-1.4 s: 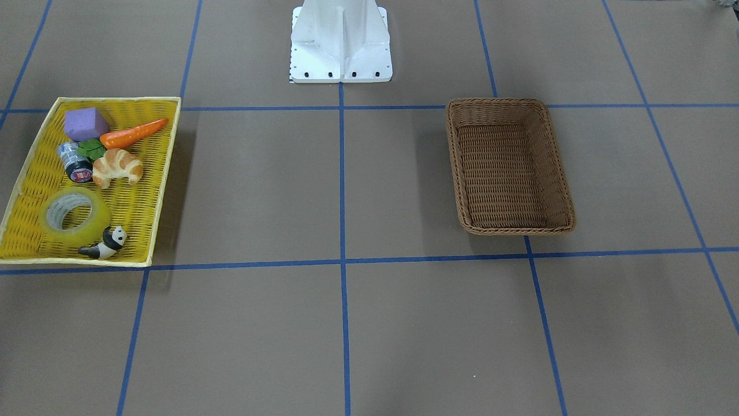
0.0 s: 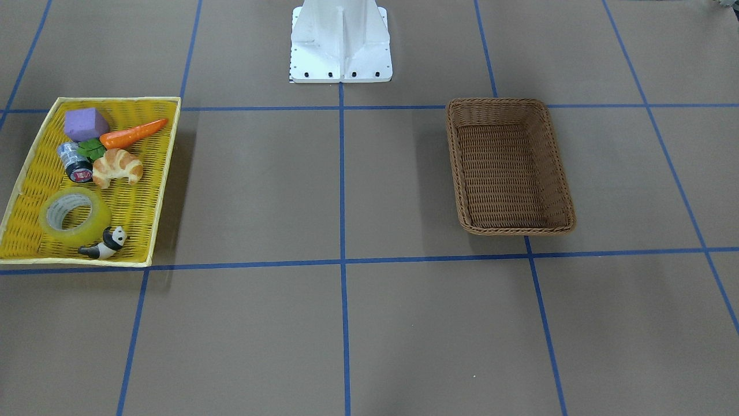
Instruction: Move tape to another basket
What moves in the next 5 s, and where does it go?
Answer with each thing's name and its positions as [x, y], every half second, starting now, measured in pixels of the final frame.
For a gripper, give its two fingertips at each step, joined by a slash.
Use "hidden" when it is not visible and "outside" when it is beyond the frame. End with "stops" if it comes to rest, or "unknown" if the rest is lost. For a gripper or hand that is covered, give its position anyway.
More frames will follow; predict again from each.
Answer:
robot's right gripper: outside outside outside outside [51, 215]/outside [52, 217]/[6, 244] [62, 213]/[18, 239] [67, 211]/[25, 236] [66, 208]/[25, 233] [64, 210]/[31, 230] [55, 220]/[45, 225]

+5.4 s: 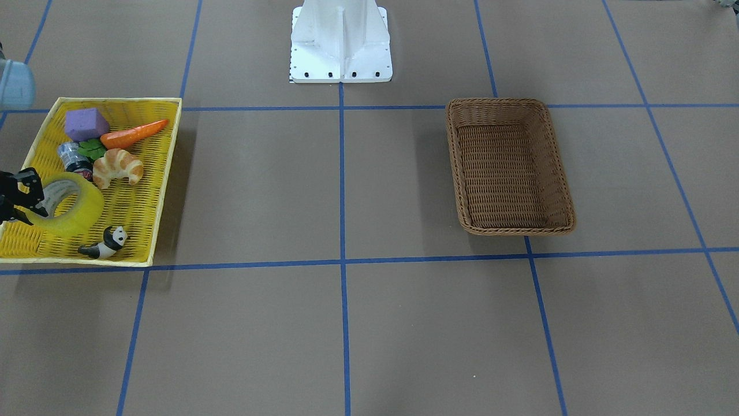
yellow tape roll: [66, 205] [81, 197] [131, 181] [180, 154] [226, 110] [273, 68] [312, 34] [322, 33] [335, 30] [346, 29] [351, 33]
robot's left gripper: outside outside outside/[729, 156] [686, 164]/[662, 155] [574, 134]/[569, 116] [471, 96]/[481, 64] [406, 63]/[416, 28] [375, 44]/[382, 10] [363, 41]/[368, 7] [360, 39]/[364, 8] [357, 36]/[360, 15]
robot's right gripper: [47, 212]/[36, 218] [60, 208]/[49, 214] [113, 198]/[103, 204] [161, 166]/[153, 172] [213, 116]/[208, 124] [274, 70]/[270, 80] [304, 53]/[301, 64] [316, 54]/[312, 64] [329, 49]/[326, 58] [337, 46]/[334, 55] [340, 51]/[336, 61]

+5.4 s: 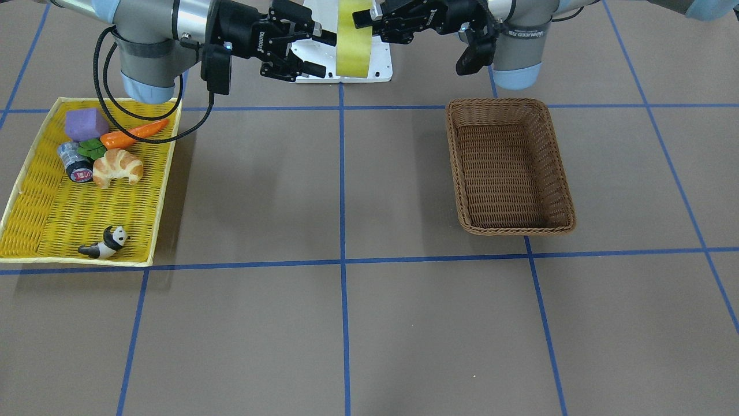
yellow tape roll: [354, 36] [380, 68] [406, 100] [436, 123] [474, 132] [508, 142] [507, 149] [500, 159] [488, 172] stops
robot's left gripper: [357, 30]/[357, 22] [368, 33]/[368, 25] [400, 94]/[396, 88] [449, 134]/[443, 129] [477, 147]/[470, 143] [494, 137]/[485, 135] [493, 146]/[484, 144] [498, 159]/[482, 158] [538, 157]/[498, 151] [639, 143]/[595, 136] outside/[714, 129]
robot's right gripper: [338, 44]/[328, 73] [296, 71]/[281, 106] [206, 164]/[178, 189] [109, 243]/[62, 260] [57, 229]/outside [62, 206]/outside [66, 203]/[3, 217] [73, 197]/[14, 213] [42, 194]/outside outside outside

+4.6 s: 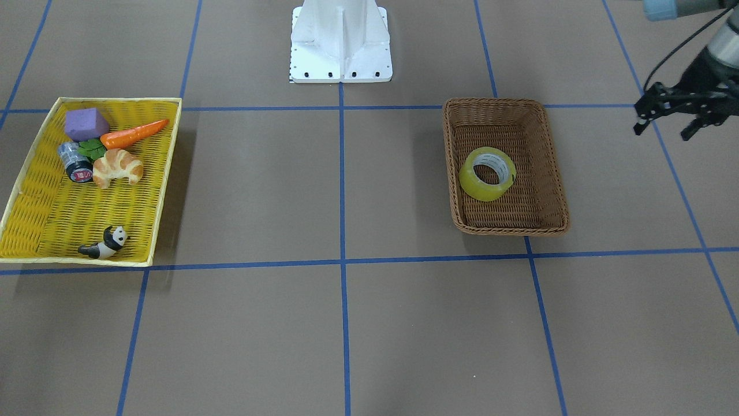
robot's left gripper: [676, 139]/[632, 133] outside/[733, 128] outside outside outside outside outside [714, 187]/[673, 175] [615, 203]/[579, 193] [634, 193]/[597, 179] [733, 188]/[689, 172]

